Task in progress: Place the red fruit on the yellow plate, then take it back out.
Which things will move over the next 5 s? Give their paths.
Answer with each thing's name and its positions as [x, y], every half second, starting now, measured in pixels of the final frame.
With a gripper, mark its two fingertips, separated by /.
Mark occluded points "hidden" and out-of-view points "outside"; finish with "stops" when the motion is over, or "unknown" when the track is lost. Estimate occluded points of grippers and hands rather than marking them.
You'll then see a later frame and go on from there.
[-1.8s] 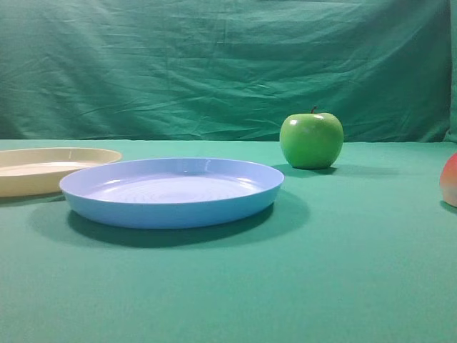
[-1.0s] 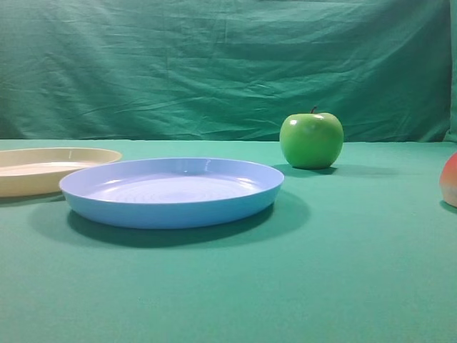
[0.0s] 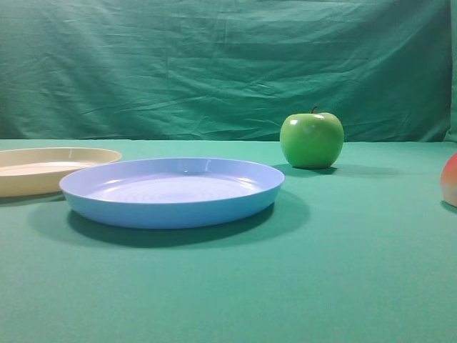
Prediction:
red fruit: [451, 179] [451, 179] [451, 179] [451, 179] [451, 179] [448, 134] [329, 30] [172, 21] [75, 63] [58, 101] [41, 138]
black robot gripper: outside outside outside outside [448, 194]/[456, 184] [446, 153]/[456, 143] [306, 47]/[345, 35] [151, 33]/[190, 25] [53, 72]/[97, 63] [33, 77]/[88, 73] [14, 82]/[79, 84]

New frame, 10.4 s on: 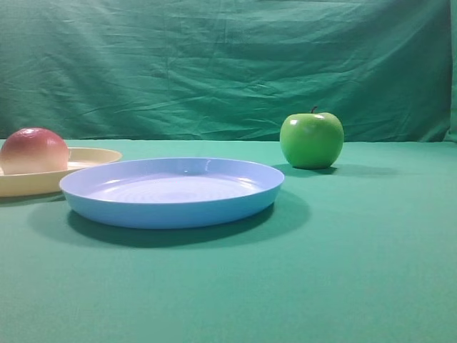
red fruit: [34, 153] [34, 153] [34, 153] [34, 153] [34, 153] [34, 153] [34, 153] [34, 153] [49, 122] [73, 73] [176, 12]
black robot gripper: outside outside outside outside outside outside [4, 93]/[63, 101] [1, 136]/[68, 143] [20, 125]/[79, 127] [52, 84]/[94, 79] [156, 13]/[193, 7]

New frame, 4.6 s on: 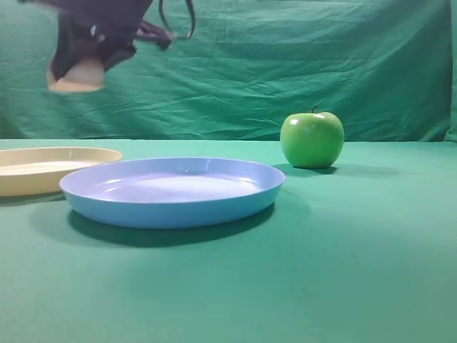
red fruit: [76, 67] [193, 7] [403, 14] [425, 88] [446, 158] [446, 176] stops
black robot gripper: [56, 79]/[96, 73] [174, 8]/[211, 2] [378, 25]/[421, 9] [404, 103]/[440, 90] [427, 175]/[456, 166] [416, 175]/[456, 170] outside outside outside outside outside

